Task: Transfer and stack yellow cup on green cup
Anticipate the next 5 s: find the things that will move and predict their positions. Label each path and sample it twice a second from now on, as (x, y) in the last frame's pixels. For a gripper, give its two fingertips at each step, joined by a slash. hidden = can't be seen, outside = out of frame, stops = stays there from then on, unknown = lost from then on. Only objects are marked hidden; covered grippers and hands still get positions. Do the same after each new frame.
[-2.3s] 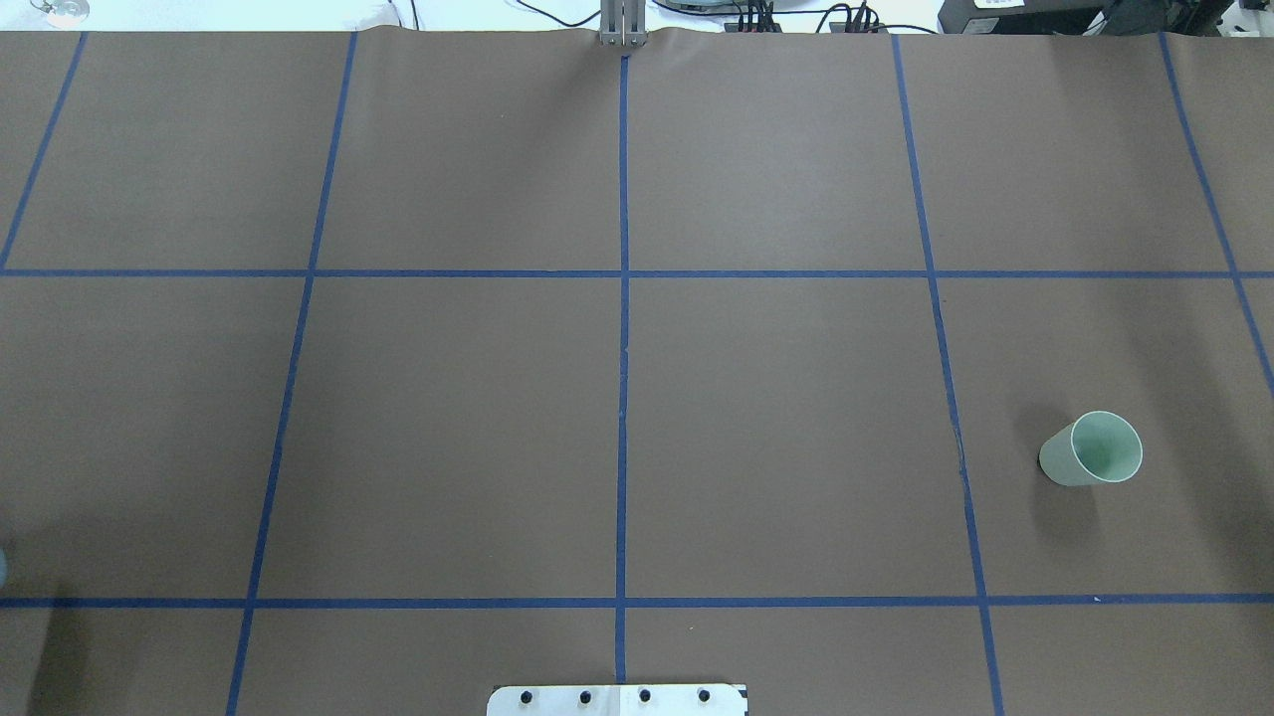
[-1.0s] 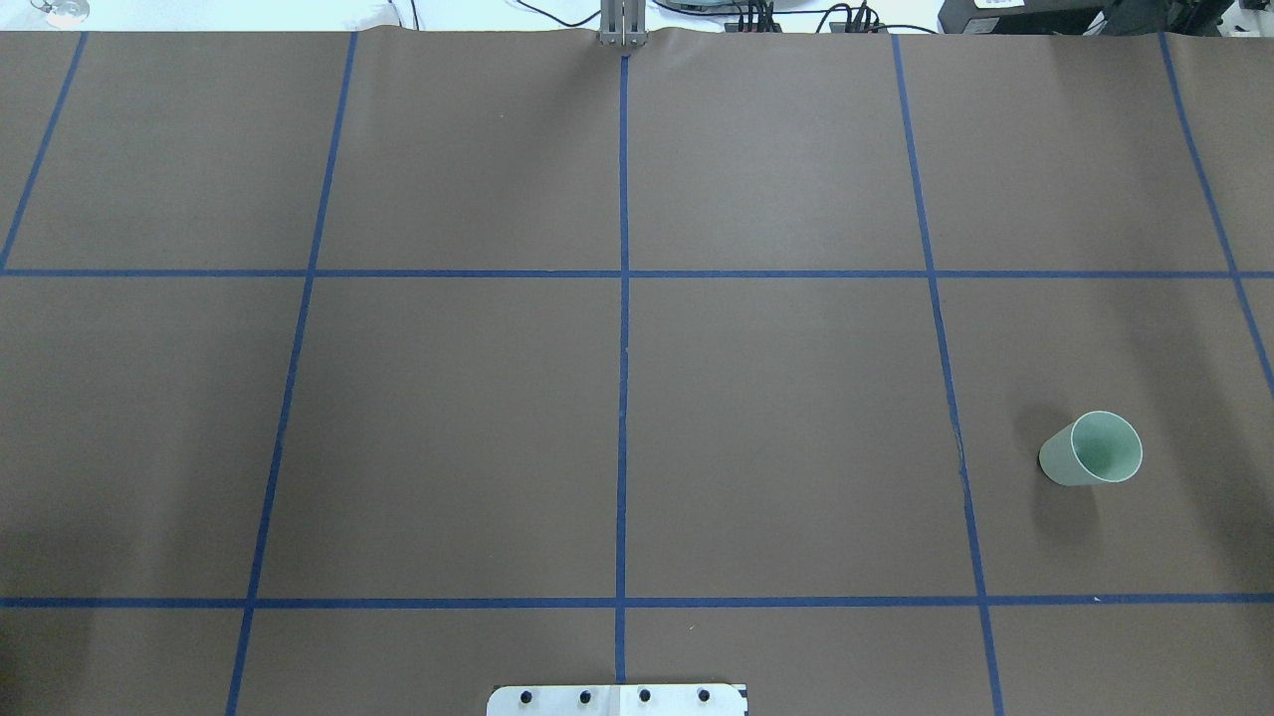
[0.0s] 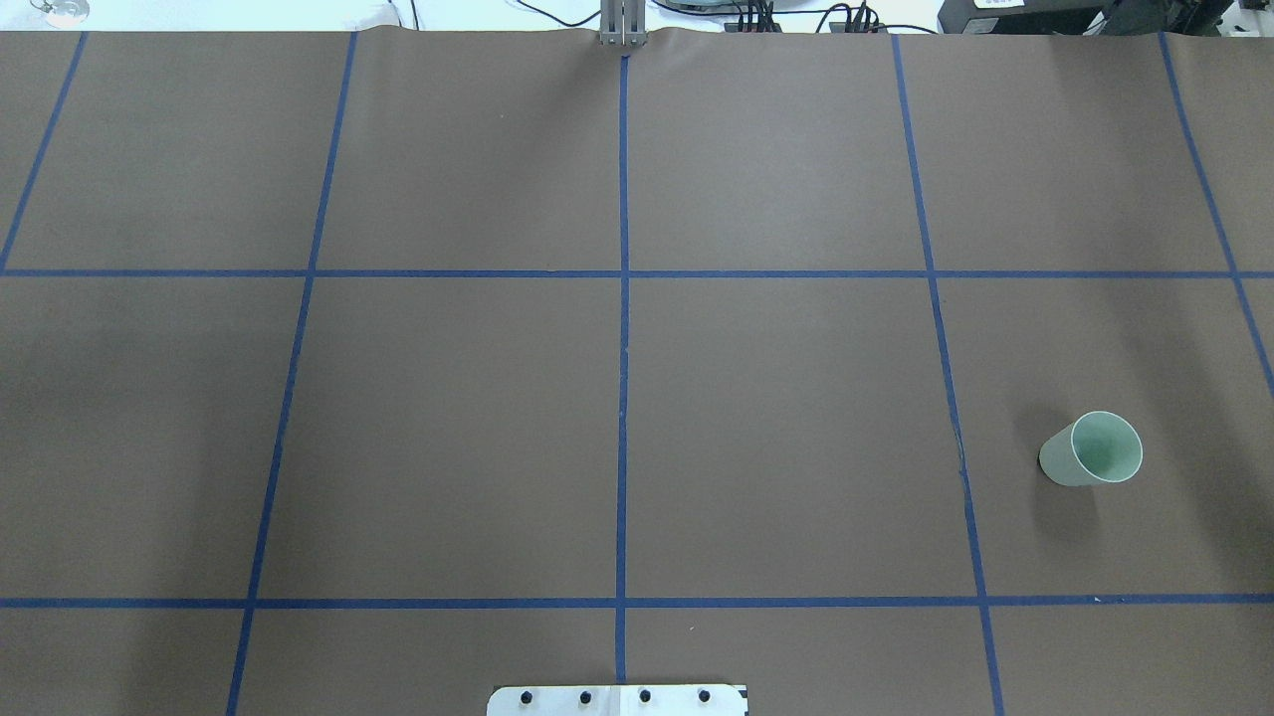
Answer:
yellow cup: hidden hidden hidden (111, 96) (286, 182) (445, 275) (531, 319) (593, 347) (617, 352) (630, 355) (632, 356)
robot's left gripper: outside outside outside (97, 103)/(165, 104) (289, 180)/(341, 193) (454, 272)/(493, 296) (533, 315)/(560, 350) (609, 334)/(634, 374) (624, 339)/(649, 380) (639, 343)/(666, 384) (640, 343)/(667, 384)
robot's right gripper: outside outside outside outside (1062, 201)/(1130, 207) (894, 228)/(963, 242) (765, 244)/(839, 263) (675, 271)/(754, 291) (659, 285)/(736, 304) (647, 292)/(716, 308) (647, 315)/(707, 328)

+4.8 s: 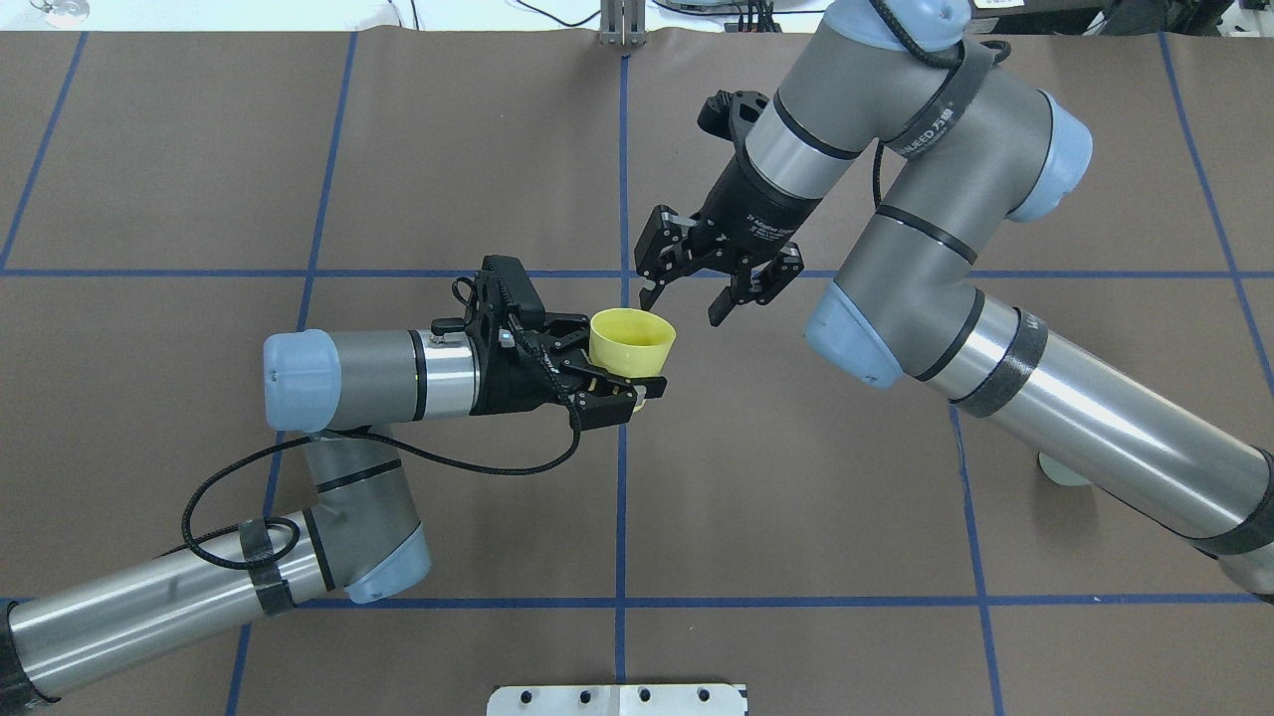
yellow cup: (631, 356) (633, 356) (632, 355) (631, 354) (633, 352) (635, 354) (658, 333) (744, 233) (884, 189) (1035, 242) (1147, 343)
robot's left gripper: (640, 343)/(666, 385) (640, 343)/(667, 384) (640, 340)/(667, 381) (640, 340)/(667, 381) (641, 341)/(668, 382) (646, 343)/(674, 385) (632, 330)/(670, 383) (601, 300)/(643, 344) (474, 218)/(526, 251) (334, 143)/(392, 176) (226, 120)/(285, 162)
robot's right gripper: (646, 302)/(712, 317) (645, 328)/(704, 340) (650, 344)/(694, 352) (654, 346)/(683, 351) (663, 348)/(677, 350) (667, 347)/(672, 348) (682, 328)/(687, 330) (772, 233)/(776, 234) (914, 172)/(917, 172) (1073, 235)/(1077, 235) (1189, 333)/(1193, 334)

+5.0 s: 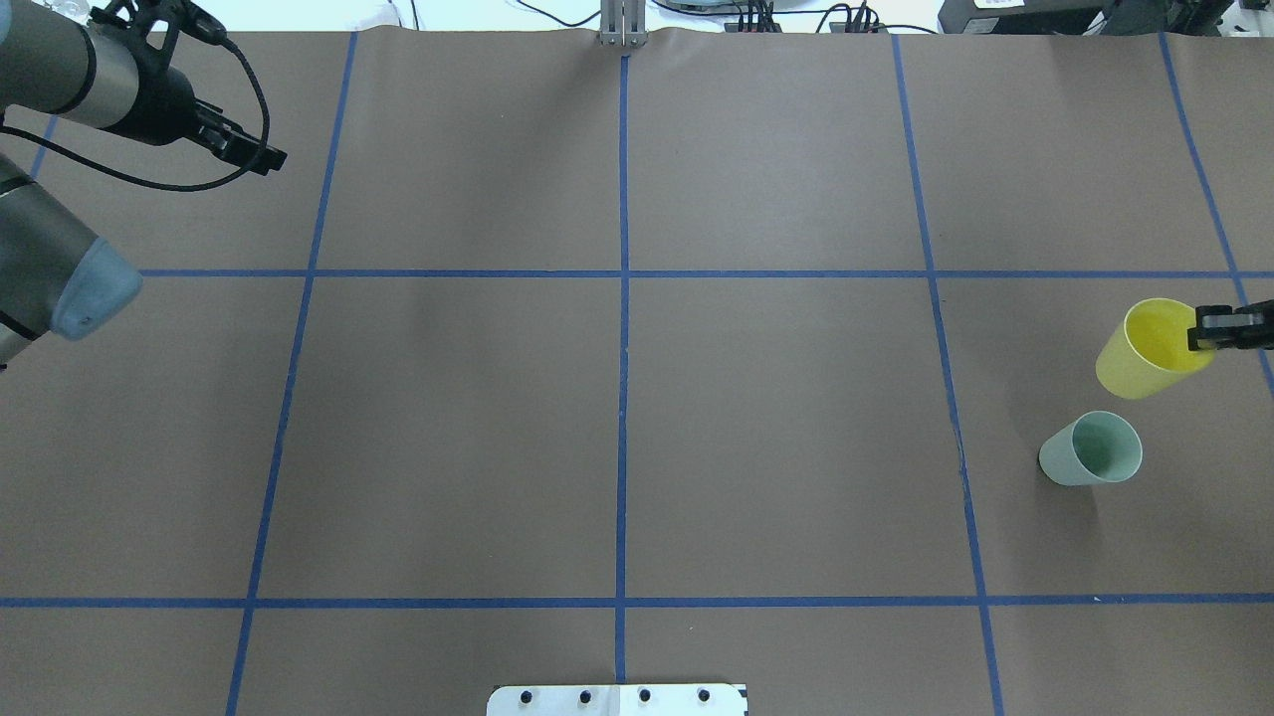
yellow cup: (1153, 348) (1160, 412) (1148, 424) (1143, 428) (1134, 426) (1121, 435) (1106, 444) stops
robot's left gripper: (224, 121)/(283, 162) (208, 126)/(267, 167) (204, 131)/(262, 172) (203, 131)/(260, 172) (202, 131)/(260, 172) (203, 131)/(261, 172) (192, 133)/(250, 173) (100, 120)/(160, 159) outside outside outside
robot's right gripper: (1193, 339)/(1197, 339) (1202, 406)/(1206, 406) (1181, 419)/(1184, 419) (1177, 418)/(1181, 418) (1167, 412)/(1170, 412) (1157, 423)/(1160, 422) (1129, 420)/(1164, 419) (1148, 386)/(1230, 374) (1272, 354)/outside outside outside

